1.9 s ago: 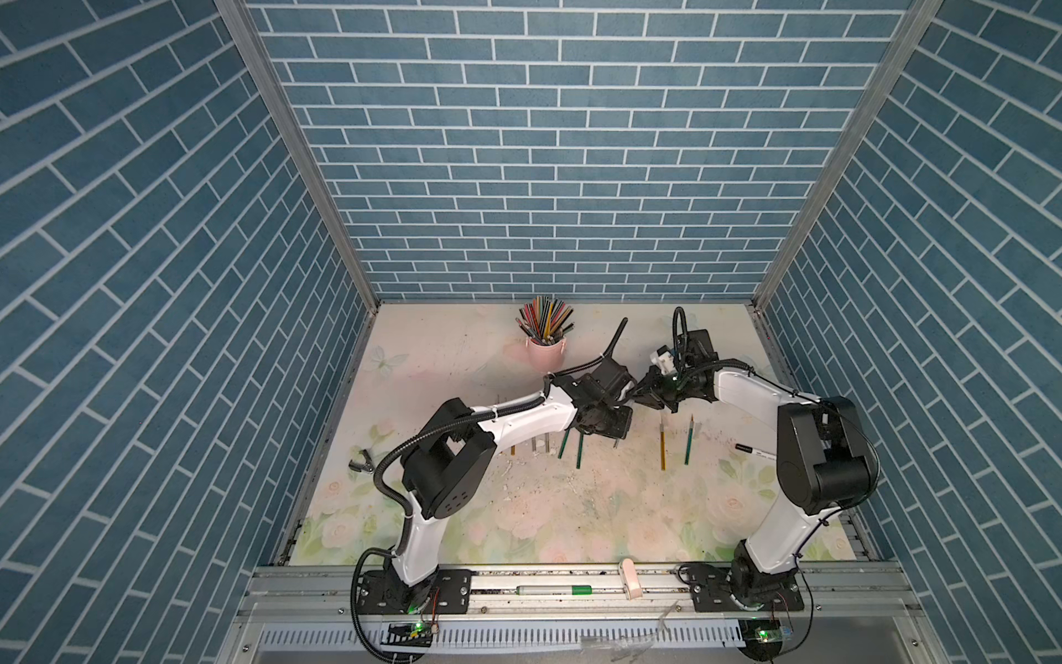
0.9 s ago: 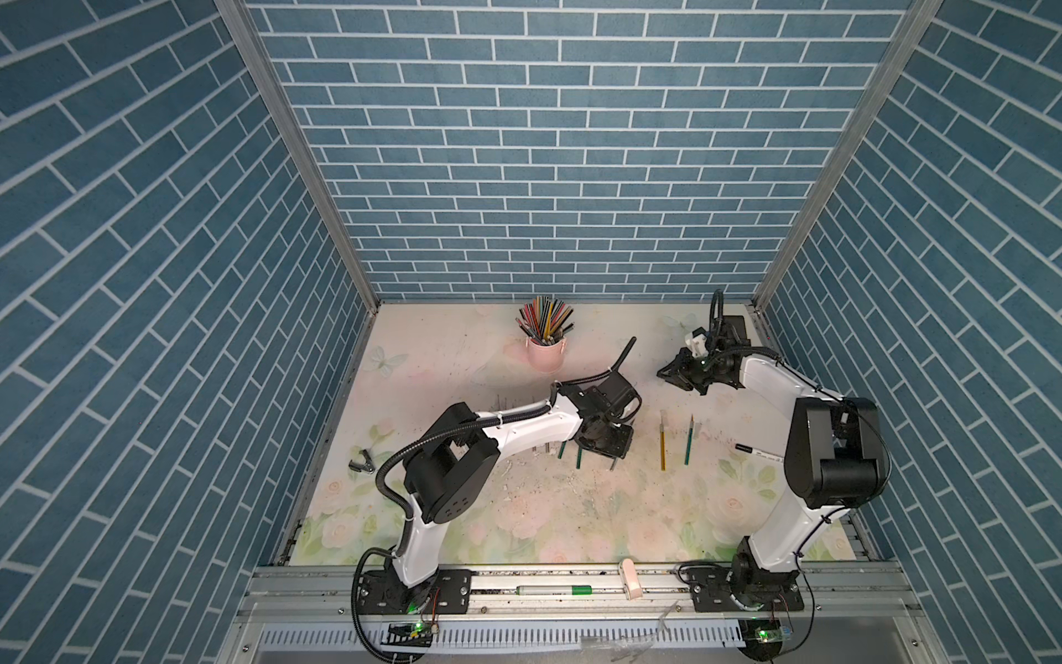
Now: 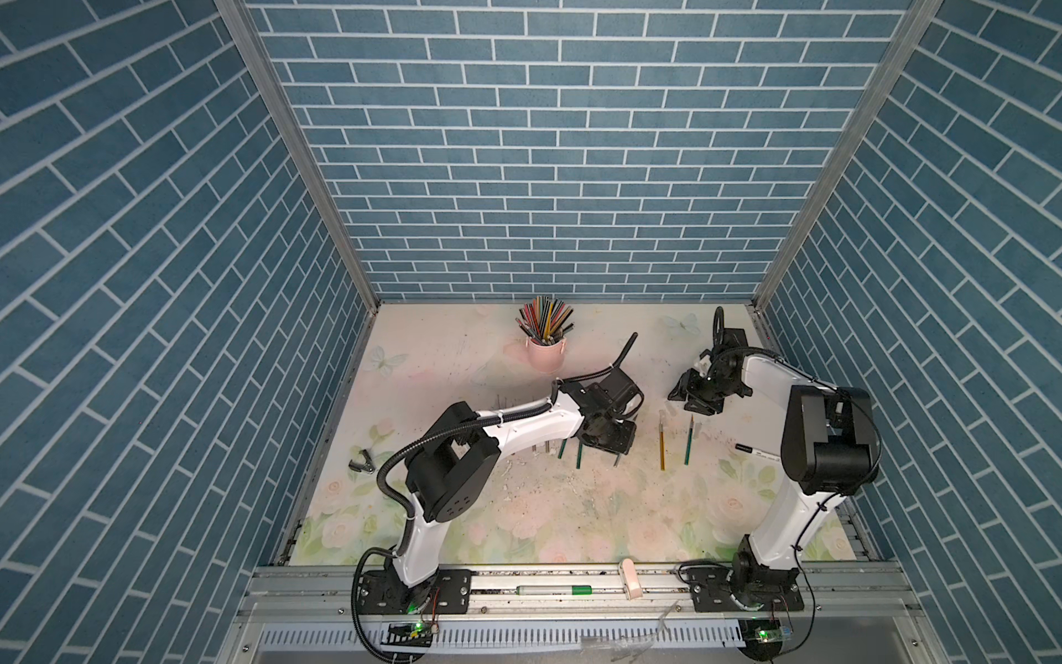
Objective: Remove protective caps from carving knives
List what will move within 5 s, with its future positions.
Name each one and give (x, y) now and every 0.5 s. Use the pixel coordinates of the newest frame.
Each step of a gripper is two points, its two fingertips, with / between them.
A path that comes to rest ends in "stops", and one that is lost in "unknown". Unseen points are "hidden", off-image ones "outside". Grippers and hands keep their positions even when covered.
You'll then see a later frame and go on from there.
silver carving knife: (624, 442) (627, 438) (632, 443) (649, 450) stops
left gripper: (621, 438)/(629, 442) (624, 435)/(632, 438) (624, 435)/(640, 440) (618, 436)/(638, 441) (600, 441)/(622, 446) (581, 445)/(605, 450) (572, 446)/(594, 451) (572, 448)/(591, 453) (574, 447)/(588, 451) (577, 444)/(585, 448) (585, 441)/(593, 444)
right gripper: (667, 395)/(672, 400) (664, 393)/(692, 412) (672, 397)/(702, 417) (676, 395)/(705, 417) (677, 394)/(706, 416) (678, 395)/(706, 416) (671, 396)/(698, 417) stops

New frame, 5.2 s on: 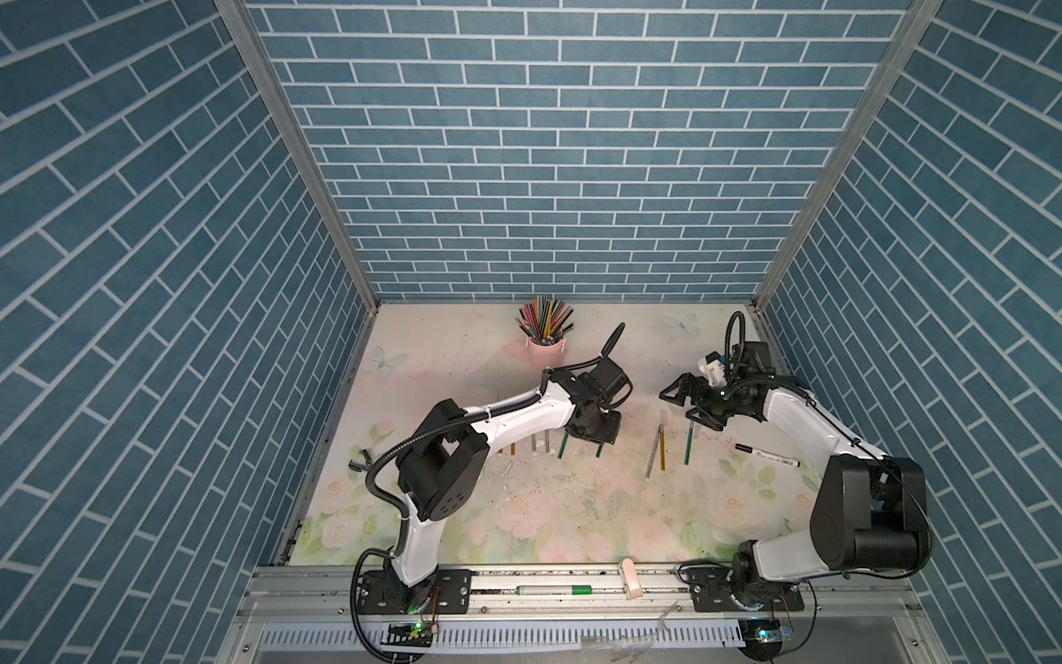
right gripper: (659, 395)/(685, 415) (642, 392)/(664, 408) (629, 393)/(644, 405) (626, 394)/(635, 402) (623, 394)/(627, 399) (620, 391)/(623, 396) (626, 373)/(628, 377) (637, 371)/(638, 374) (642, 386)/(645, 389) (642, 396)/(650, 401) (639, 397)/(657, 405)

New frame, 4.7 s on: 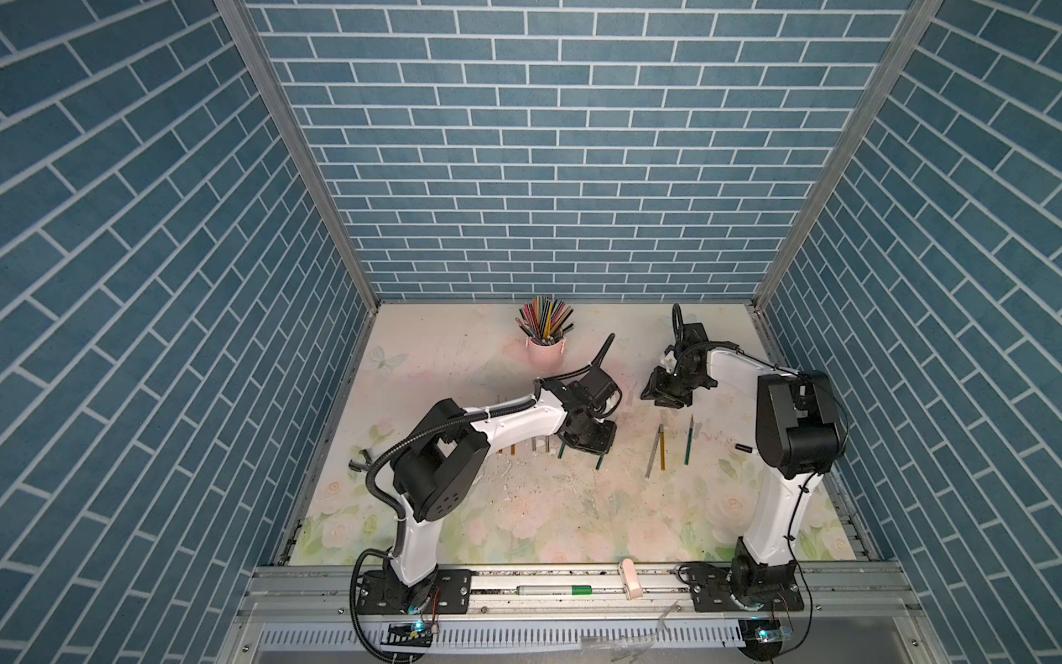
green carving knife: (606, 447) (609, 443) (616, 438) (622, 447) (631, 455) (644, 461) stops
left gripper: (602, 443)/(611, 447) (606, 440)/(614, 443) (612, 435)/(621, 438) (615, 439)/(626, 443) (617, 442)/(631, 447) (608, 436)/(629, 441) (584, 417)/(605, 420) (573, 424)/(595, 428) (562, 432)/(585, 437) (557, 438)/(578, 443) (559, 440)/(574, 445)
right gripper: (640, 397)/(654, 403) (637, 397)/(659, 407) (644, 385)/(669, 397) (647, 392)/(673, 405) (649, 396)/(678, 411) (651, 394)/(681, 409) (655, 392)/(685, 407) (655, 393)/(686, 409) stops

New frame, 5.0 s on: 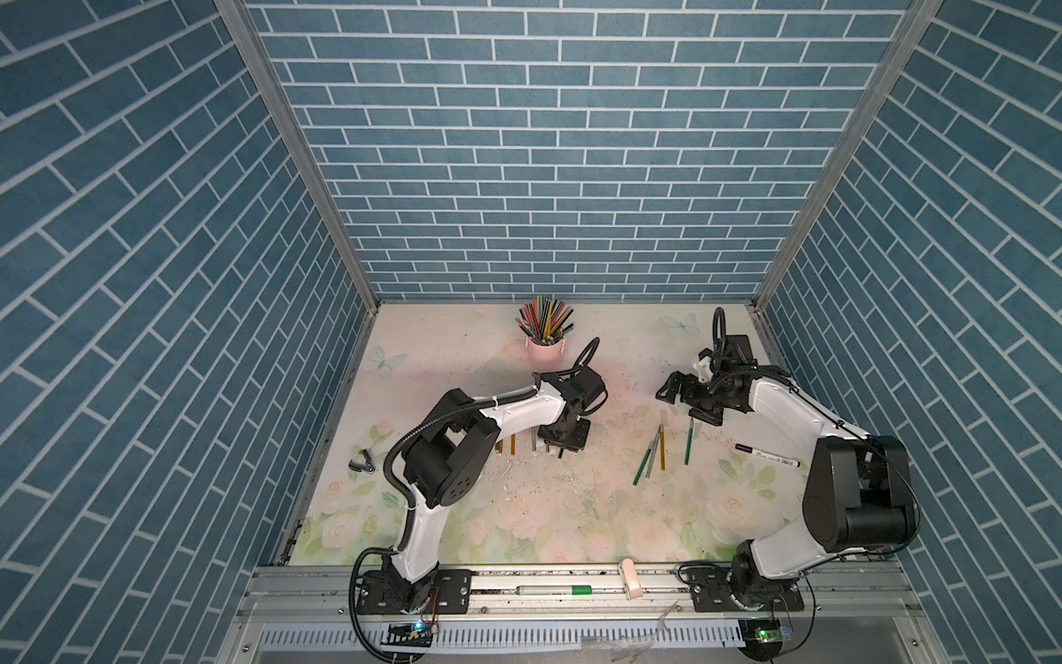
green carving knife: (566, 437) (571, 437) (596, 422) (609, 419) (611, 420) (612, 419) (612, 420) (611, 419) (610, 418) (603, 431) (597, 438)
left gripper: (559, 440)/(574, 445) (566, 440)/(574, 443) (591, 423)/(599, 427) (604, 421)/(612, 424) (606, 421)/(614, 425) (607, 420)/(615, 424) (607, 421)/(616, 425) (606, 421)/(615, 424) (604, 421)/(612, 424) (597, 435)/(606, 438) (593, 441)/(601, 444)
right gripper: (655, 397)/(689, 415) (655, 395)/(689, 413) (655, 390)/(682, 410) (635, 389)/(656, 405) (621, 389)/(634, 400) (616, 391)/(623, 397) (616, 392)/(619, 397) (615, 390)/(618, 395) (612, 388)/(615, 393) (616, 372)/(618, 376) (624, 368)/(625, 373)

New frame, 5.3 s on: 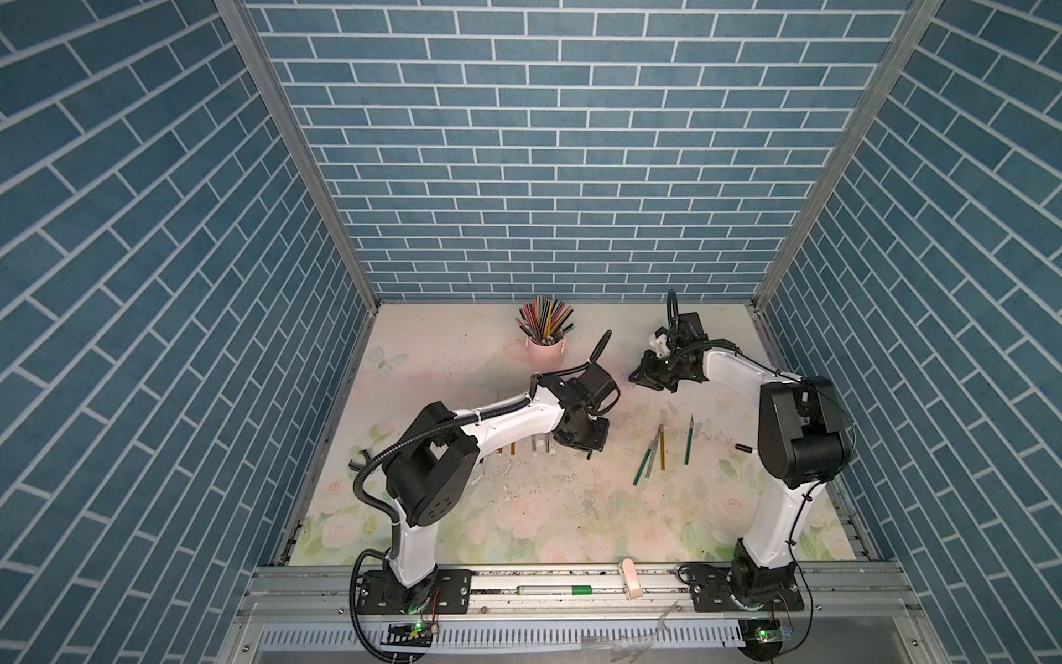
left gripper: (591, 438)/(599, 442) (589, 440)/(598, 443) (590, 439)/(599, 442) (592, 440)/(600, 443) (592, 440)/(601, 443) (590, 441)/(605, 446) (588, 443)/(610, 448) (584, 428)/(608, 433) (564, 430)/(587, 434) (544, 431)/(567, 435) (538, 435)/(561, 438)
right gripper: (629, 377)/(631, 382) (626, 384)/(634, 391) (623, 386)/(647, 399) (624, 388)/(654, 401) (628, 382)/(659, 397) (635, 391)/(667, 406) (642, 400)/(675, 415) (644, 395)/(677, 413) (643, 392)/(675, 409) stops

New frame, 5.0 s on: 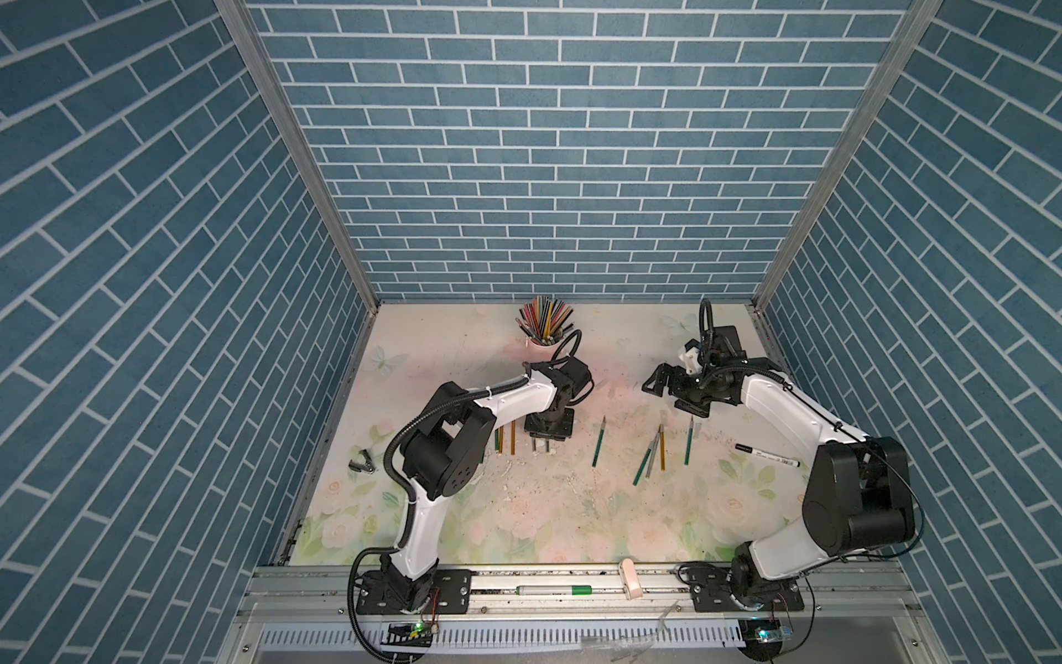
silver carving knife: (546, 430) (549, 430) (548, 430) (556, 431) (580, 425) (604, 419) stops
left gripper: (538, 435)/(561, 438) (544, 433)/(556, 435) (544, 432)/(553, 433) (551, 433)/(559, 434) (575, 425)/(583, 428) (599, 418)/(607, 421) stops
right gripper: (642, 388)/(674, 405) (642, 388)/(674, 405) (642, 385)/(674, 405) (642, 385)/(671, 405) (633, 384)/(660, 403) (625, 384)/(649, 400) (619, 383)/(636, 397) (614, 385)/(626, 395) (614, 389)/(619, 395) stops

